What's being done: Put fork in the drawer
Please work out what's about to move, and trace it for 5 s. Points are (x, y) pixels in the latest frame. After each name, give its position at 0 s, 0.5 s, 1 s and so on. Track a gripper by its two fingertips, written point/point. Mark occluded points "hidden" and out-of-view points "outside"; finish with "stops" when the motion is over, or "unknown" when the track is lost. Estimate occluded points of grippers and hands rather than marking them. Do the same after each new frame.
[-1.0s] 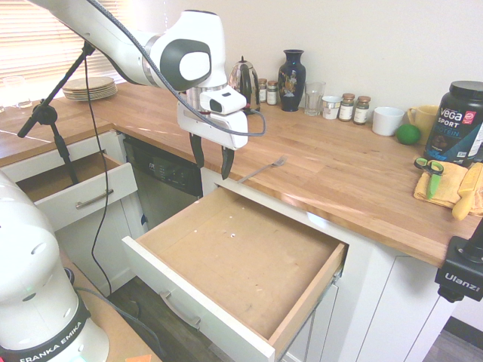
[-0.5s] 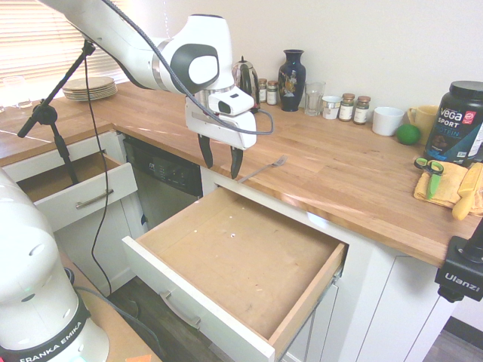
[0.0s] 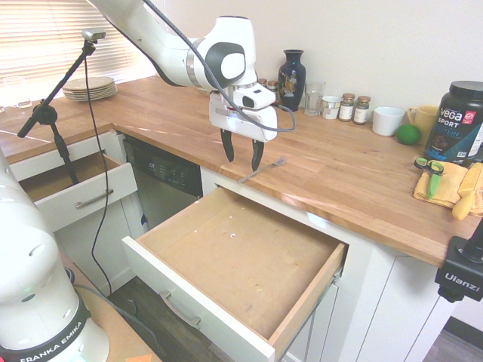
silver fork: (263, 169) (263, 169) (263, 169) (263, 169) (263, 169) (263, 169) (263, 169) (263, 169) (264, 169) (265, 157) (251, 156)
gripper: (256, 167)/(234, 159) (259, 161)/(239, 153) (267, 165)/(247, 156) (276, 169)/(256, 160) (281, 169)/(261, 160) (278, 169)/(262, 161) (273, 167)/(263, 163) (268, 166)/(267, 165) (268, 165)/(268, 165) (270, 153)/(270, 153) (256, 152)/(256, 152)

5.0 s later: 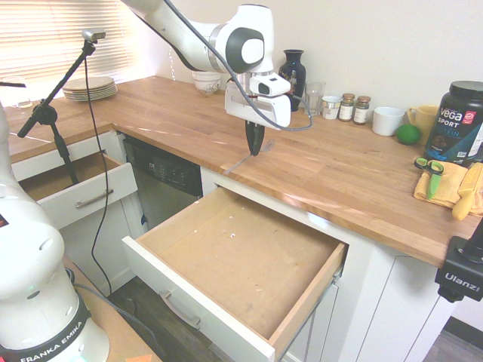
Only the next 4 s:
silver fork: (251, 156) (220, 191) (223, 234) (232, 248) (234, 254) (233, 260) stops
gripper: (256, 152)/(256, 152) (227, 186)/(227, 186) (230, 227)/(230, 227) (242, 241)/(242, 241) (240, 247)/(240, 247) (238, 253)/(238, 253) (240, 255)/(240, 255) (244, 255)/(238, 250) unknown

